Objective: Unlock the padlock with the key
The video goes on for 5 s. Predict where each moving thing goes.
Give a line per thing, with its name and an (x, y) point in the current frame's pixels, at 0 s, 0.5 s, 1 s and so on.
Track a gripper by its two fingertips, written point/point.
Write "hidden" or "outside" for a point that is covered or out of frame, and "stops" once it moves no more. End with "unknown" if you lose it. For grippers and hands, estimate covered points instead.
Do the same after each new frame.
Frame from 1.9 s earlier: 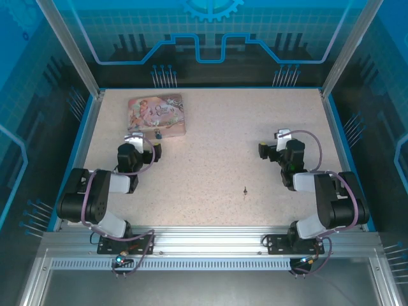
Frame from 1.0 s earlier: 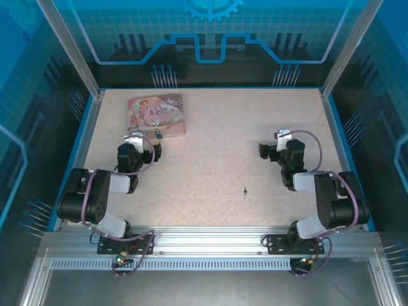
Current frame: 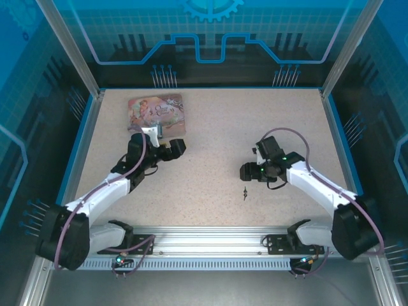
small metal keys on a ring: (245, 193) (245, 193) (246, 193) (246, 193) (243, 191) (236, 177) (231, 165) (231, 162) stops
robot's left gripper: (166, 145)/(183, 142) (169, 142)/(186, 139) (168, 141)/(185, 139) (168, 142)/(185, 139) (168, 142)/(185, 139) (178, 142)/(193, 141) (215, 153)/(225, 151) (227, 156)/(231, 154) (230, 155)/(234, 154) (232, 155)/(235, 154) (233, 156)/(236, 156)
robot's right gripper: (244, 175)/(259, 176) (241, 189)/(250, 190) (244, 192)/(249, 192) (247, 191)/(247, 191) (245, 188)/(245, 188) (238, 176)/(238, 176) (234, 162)/(234, 162) stops

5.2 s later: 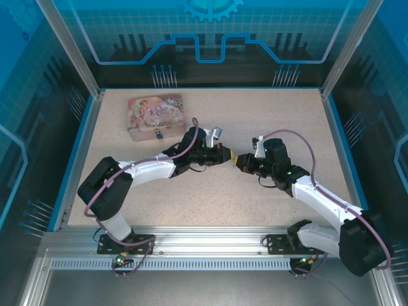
small metal keys on a ring: (233, 161) (226, 142) (227, 134) (227, 136) (226, 136) (226, 136) (226, 136) (225, 136) (224, 138) stops
robot's left gripper: (233, 156)/(234, 156) (225, 133)/(225, 133) (228, 128)/(228, 128) (227, 130)/(227, 130) (227, 130)/(227, 130) (227, 130)/(227, 130) (226, 130)/(226, 130) (226, 130)/(226, 130) (225, 129)/(226, 132) (211, 120)/(212, 125) (215, 140)/(217, 146)
robot's right gripper: (236, 161)/(236, 161) (238, 153)/(245, 153) (233, 146)/(234, 135) (226, 141)/(226, 134) (225, 139)/(225, 136) (225, 138)/(225, 136) (226, 139)/(226, 135) (226, 137)/(226, 135) (226, 137)/(226, 137) stops

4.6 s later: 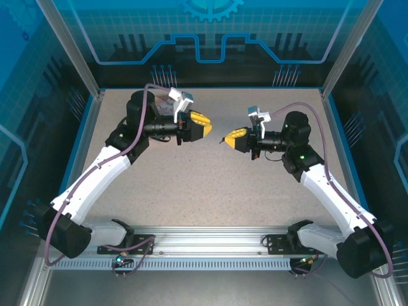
small metal keys on a ring: (223, 140) (223, 140) (223, 140) (221, 143) (217, 146) (214, 160) (215, 167) stops
robot's left gripper: (210, 122)/(211, 127) (217, 141)/(219, 147) (224, 146)/(224, 147) (224, 144)/(224, 146) (219, 145)/(219, 146) (210, 163)/(210, 163) (210, 168)/(210, 168) (211, 167)/(211, 168) (211, 168)/(211, 168) (211, 168)/(211, 168) (213, 163)/(213, 166)
robot's right gripper: (227, 138)/(227, 138) (227, 138)/(227, 138) (227, 137)/(227, 137) (227, 138)/(227, 138) (238, 146)/(240, 138) (232, 163)/(232, 151) (223, 164)/(223, 156) (220, 166)/(219, 160) (219, 168)/(218, 162) (219, 166)/(219, 165) (220, 162)/(220, 162)

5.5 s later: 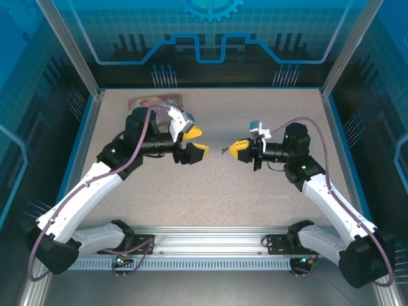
small metal keys on a ring: (226, 150) (227, 137) (226, 135) (225, 136) (222, 139) (224, 139) (224, 140) (228, 143) (224, 145) (220, 148) (219, 149)
robot's left gripper: (202, 134)/(209, 149) (219, 122)/(223, 130) (225, 127)/(227, 131) (226, 130)/(226, 130) (223, 134)/(223, 134) (226, 132)/(226, 132) (226, 132)/(226, 132) (225, 137)/(225, 137) (221, 132)/(221, 133) (218, 144)/(218, 144) (218, 144)/(219, 144)
robot's right gripper: (230, 149)/(230, 149) (232, 135)/(232, 135) (231, 134)/(231, 134) (230, 133)/(230, 133) (228, 147)/(230, 136) (219, 148)/(220, 139) (221, 144)/(221, 144) (227, 153)/(228, 151) (232, 159)/(233, 143) (219, 155)/(219, 140) (216, 151)/(216, 143)

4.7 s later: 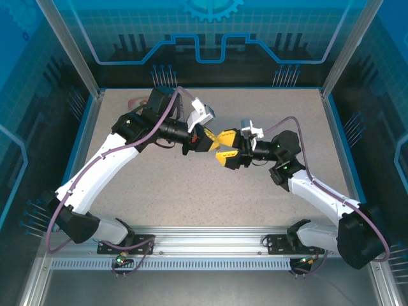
small metal keys on a ring: (219, 149) (219, 148) (218, 147) (218, 146) (218, 145) (219, 141) (230, 143) (237, 149) (242, 146) stops
pink illustrated tin box: (156, 117) (156, 117) (156, 117) (156, 117) (156, 117) (156, 117) (156, 117) (156, 117) (156, 117) (175, 124) (194, 130)
small metal padlock: hidden hidden hidden hidden hidden hidden (158, 135) (158, 135) (158, 135) (176, 142) (193, 150)
robot's left gripper: (218, 144)/(218, 144) (218, 144)/(219, 144) (218, 144)/(218, 144) (218, 144)/(218, 144) (218, 141)/(219, 144) (202, 122)/(208, 134) (140, 108)/(159, 104) (120, 106)/(138, 98) (125, 115)/(141, 109) (141, 114)/(153, 110) (168, 122)/(179, 121)
robot's right gripper: (217, 154)/(216, 140) (216, 149)/(216, 144) (218, 149)/(218, 146) (217, 148)/(217, 147) (217, 147)/(217, 147) (220, 143)/(220, 143) (232, 146)/(232, 146) (238, 150)/(238, 150) (242, 148)/(242, 148) stops

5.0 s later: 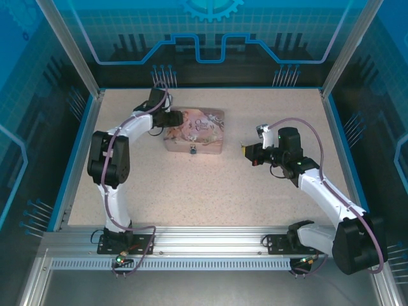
small metal keys on a ring: (242, 146) (243, 146) (243, 147) (237, 147) (234, 148) (235, 148) (235, 147) (234, 147) (234, 147) (234, 146) (237, 145)
pink illustrated tin box: (194, 130) (203, 136) (212, 142) (215, 144) (215, 144) (215, 144) (216, 144) (217, 143) stops
small metal padlock: (193, 150) (199, 155) (205, 160) (206, 162) (206, 162) hidden hidden hidden hidden hidden hidden
robot's left gripper: (168, 122)/(179, 121) (193, 125)/(203, 128) (181, 109)/(199, 113) (176, 146)/(192, 147) (193, 161)/(206, 160) (200, 163)/(212, 164) (201, 161)/(213, 164) (206, 161)/(216, 164) (209, 162)/(216, 164) (209, 163)/(214, 163) (208, 162)/(211, 162)
robot's right gripper: (243, 149)/(243, 149) (245, 148)/(245, 148) (247, 148)/(247, 148) (235, 151)/(235, 151) stops

